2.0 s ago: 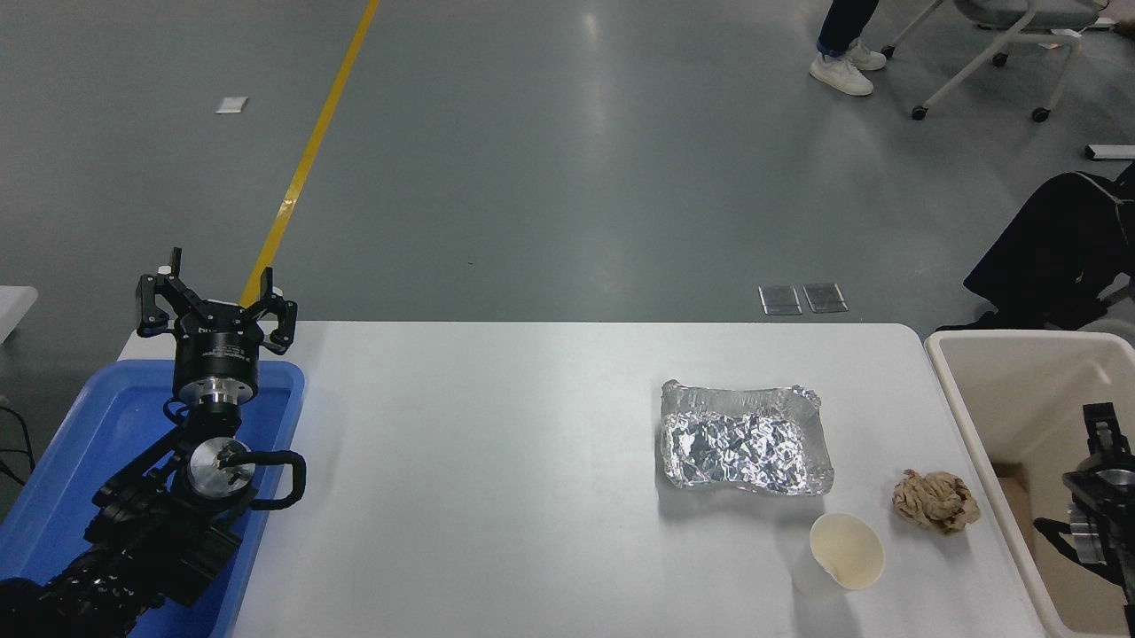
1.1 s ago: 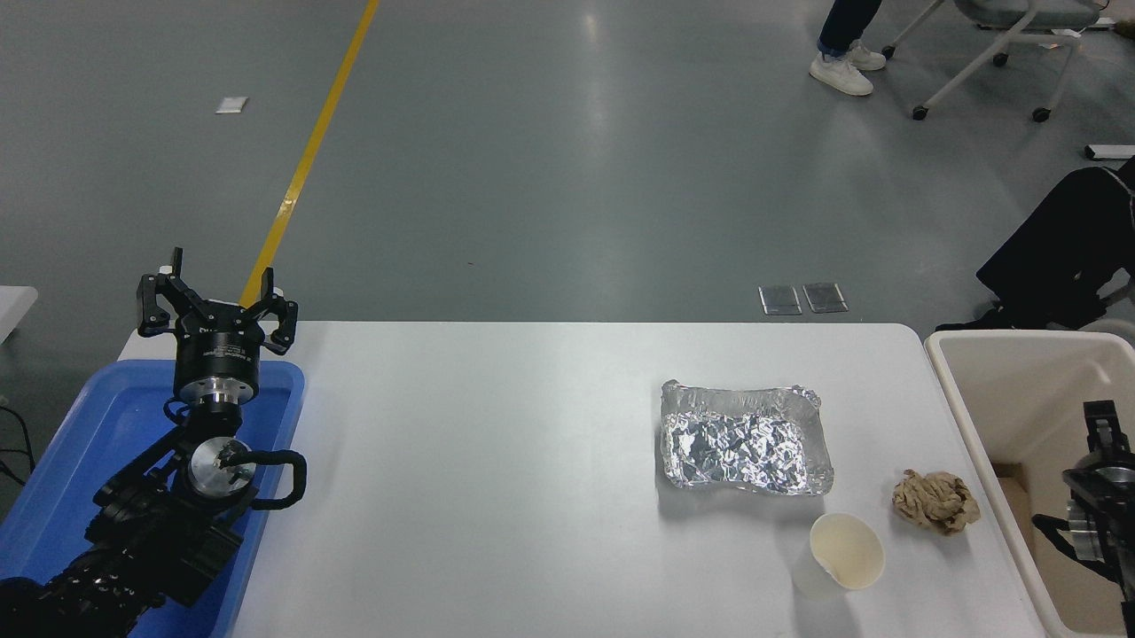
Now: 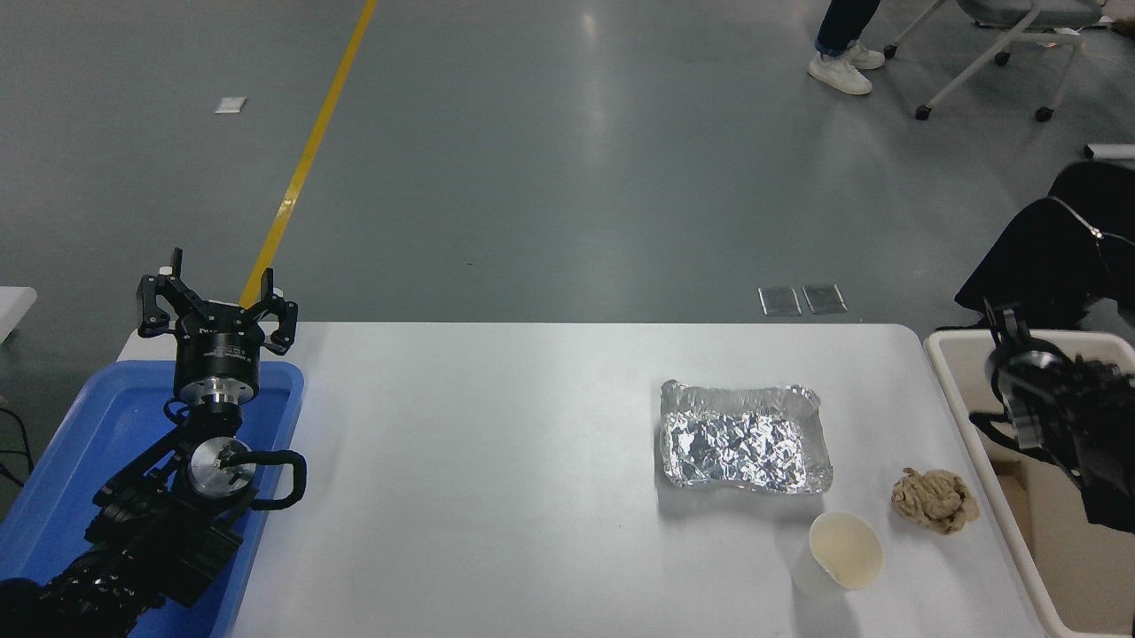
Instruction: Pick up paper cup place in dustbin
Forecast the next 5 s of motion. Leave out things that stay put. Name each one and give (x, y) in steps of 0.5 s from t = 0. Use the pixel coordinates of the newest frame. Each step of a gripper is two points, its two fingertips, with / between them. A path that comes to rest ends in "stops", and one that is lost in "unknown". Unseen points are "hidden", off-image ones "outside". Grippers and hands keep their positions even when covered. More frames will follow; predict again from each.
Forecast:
white paper cup: (839, 555) (839, 555) (839, 555) (839, 555) (839, 555) (839, 555) (839, 555) (839, 555) (839, 556) (851, 557) (881, 553)
robot's right gripper: (986, 304)/(1003, 368) (884, 211)/(931, 260) (776, 259)/(845, 281) (767, 301)/(855, 312) (838, 277)/(935, 292) (858, 346)/(954, 366) (869, 460)/(957, 490) (878, 567)/(964, 604) (872, 581)/(954, 619) (896, 590)/(896, 590) (902, 580)/(902, 580)

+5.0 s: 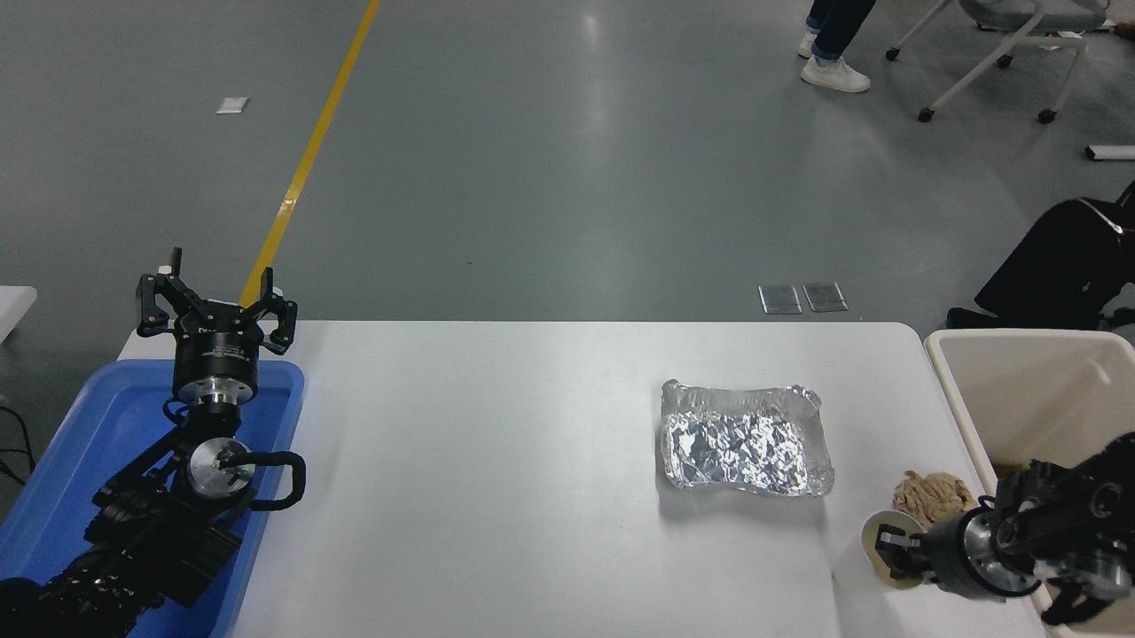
white paper cup: (881, 553) (890, 497) (904, 389) (930, 279) (967, 285) (1024, 290) (1066, 308) (1083, 352) (1087, 400) (1028, 483) hidden
robot's right gripper: (902, 579)/(902, 579) (910, 523)/(910, 523) (925, 420)/(925, 420) (943, 301)/(943, 301) (983, 315)/(983, 315) (1043, 320)/(1043, 320) (1098, 332)/(1098, 332) (1098, 387)/(1098, 387) (1111, 425)/(1111, 425) (1087, 401)/outside (1065, 377)/(1113, 438)

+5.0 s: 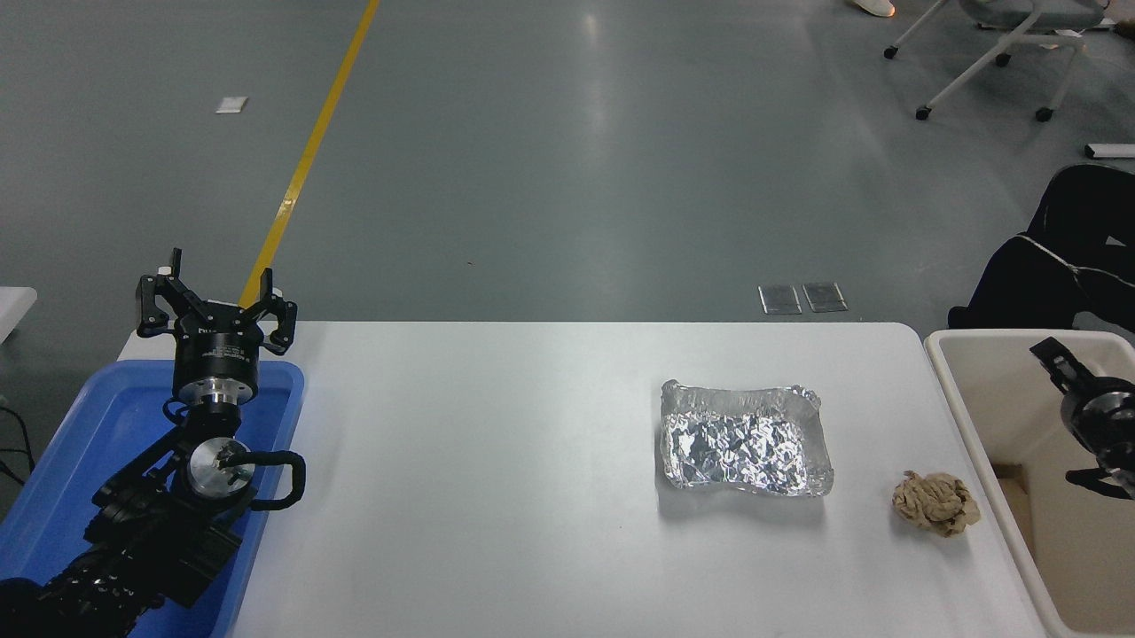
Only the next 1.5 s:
robot's right gripper: (1060, 372)/(1109, 432) (965, 302)/(1026, 346) (843, 351)/(917, 373) unknown

